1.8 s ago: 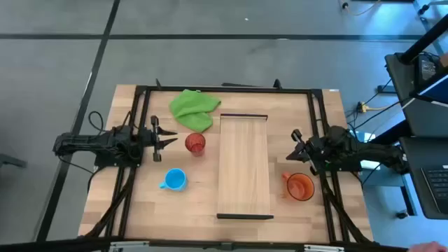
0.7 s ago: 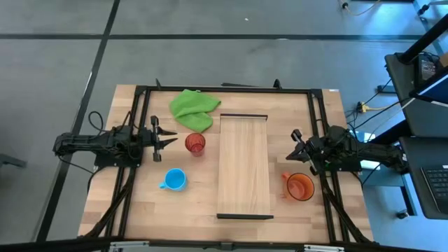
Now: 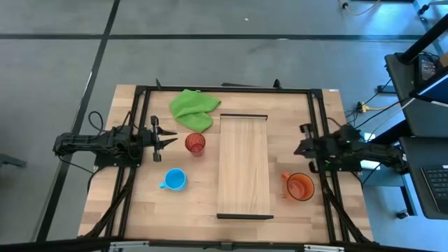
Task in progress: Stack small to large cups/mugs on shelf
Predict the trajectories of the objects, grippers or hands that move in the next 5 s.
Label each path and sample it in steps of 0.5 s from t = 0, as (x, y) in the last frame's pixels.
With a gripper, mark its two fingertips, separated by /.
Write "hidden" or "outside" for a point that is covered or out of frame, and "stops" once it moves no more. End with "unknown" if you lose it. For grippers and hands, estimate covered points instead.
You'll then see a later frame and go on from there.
robot's left gripper: (178, 135)/(178, 139) (178, 135)/(178, 139) (165, 124)/(164, 127) (141, 98)/(139, 100) (142, 98)/(141, 100) (143, 96)/(142, 98) (166, 106)/(167, 108) (185, 115)/(188, 120) (188, 128)/(192, 133) (179, 130)/(183, 137) (167, 157)/(170, 164)
robot's right gripper: (295, 154)/(295, 153) (303, 147)/(303, 146) (303, 147)/(303, 146) (302, 147)/(302, 147) (302, 147)/(302, 147) (318, 147)/(318, 147) stops

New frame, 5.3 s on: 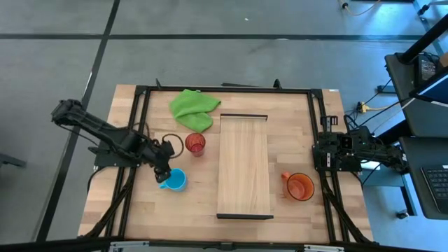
small blue cup: (174, 180) (174, 180) (173, 177) (193, 161) (218, 142) (236, 131) (242, 131) stops
robot's left gripper: (168, 163)/(171, 171) (170, 165)/(173, 173) (172, 169)/(172, 169) (184, 139)/(184, 139) (225, 111)/(225, 111) (237, 121)/(237, 121) (243, 120)/(243, 121) (243, 119)/(244, 122) (236, 104)/(237, 109) (215, 105)/(216, 110) (195, 104)/(198, 108)
robot's right gripper: (319, 145)/(319, 145) (319, 145)/(319, 145) (319, 145)/(319, 145) (319, 145)/(319, 145) (319, 145)/(319, 145) (319, 145)/(319, 145) (319, 145)/(319, 145) (318, 145)/(318, 145) (318, 145)/(318, 145) (317, 146)/(317, 145) (361, 152)/(361, 152)

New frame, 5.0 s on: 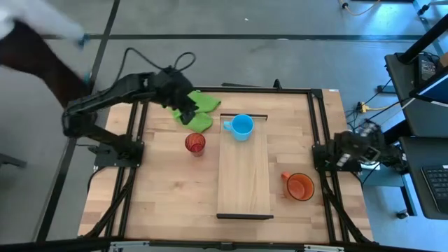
robot's left gripper: (195, 104)/(198, 108) (187, 104)/(190, 108) (184, 106)/(187, 110) (187, 113)/(189, 117) (189, 117)/(191, 121) (194, 111)/(195, 116) (192, 106)/(193, 111) (189, 105)/(191, 110) stops
robot's right gripper: (361, 152)/(361, 152) (329, 84)/(329, 83) (299, 120)/(299, 120) (311, 156)/(311, 156) (302, 172)/(302, 172) (302, 183)/(301, 183) (304, 166)/(304, 164) (308, 169)/(309, 164) (309, 173)/(310, 167) (296, 184)/(298, 178) (290, 189)/(292, 184)

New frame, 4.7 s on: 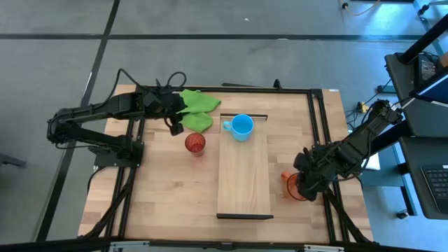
large orange mug: (298, 187) (298, 187) (298, 187) (298, 187) (299, 186) (300, 184) (293, 174) (271, 158) (254, 156) (249, 157) (244, 158)
robot's right gripper: (296, 183)/(298, 177) (287, 192)/(288, 187) (306, 176)/(310, 173) (305, 183)/(313, 177) (301, 184)/(308, 179) (304, 179)/(305, 178) (302, 170)/(303, 169) (273, 149)/(273, 148) (247, 145)/(247, 144) (243, 150)/(243, 149) (243, 150)/(243, 148)

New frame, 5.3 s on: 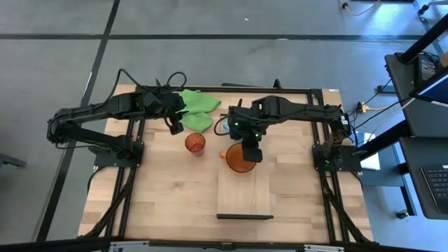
robot's left gripper: (187, 106)/(188, 111) (187, 106)/(188, 111) (187, 106)/(188, 111) (187, 106)/(188, 111) (188, 106)/(190, 111) (188, 103)/(190, 108) (188, 103)/(190, 108) (192, 110)/(193, 115) (201, 119)/(201, 125) (203, 125)/(203, 130) (216, 136)/(214, 141)
robot's right gripper: (244, 151)/(243, 146) (242, 148)/(242, 143) (234, 145)/(234, 140) (227, 139)/(227, 139) (230, 148)/(230, 148) (229, 154)/(229, 154) (231, 141)/(231, 141) (260, 156)/(260, 156) (255, 175)/(255, 175) (259, 166)/(259, 166) (259, 170)/(259, 170)

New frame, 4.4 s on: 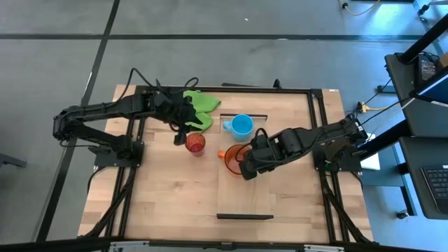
robot's left gripper: (203, 124)/(202, 129) (213, 132)/(212, 137) (224, 146)/(223, 151) (224, 146)/(223, 151) (222, 148)/(222, 148) (226, 154)/(226, 154) (226, 154)/(226, 154) (225, 152)/(225, 152) (207, 138)/(206, 140) (193, 135)/(193, 139) (194, 132)/(194, 136)
robot's right gripper: (258, 168)/(258, 168) (261, 169)/(261, 169) (258, 175)/(258, 175) (255, 181)/(255, 181) (255, 181)/(255, 181) (253, 180)/(253, 180) (255, 177)/(255, 177) (254, 173)/(254, 173) (259, 170)/(264, 166) (269, 165)/(278, 160) (269, 165)/(278, 160)

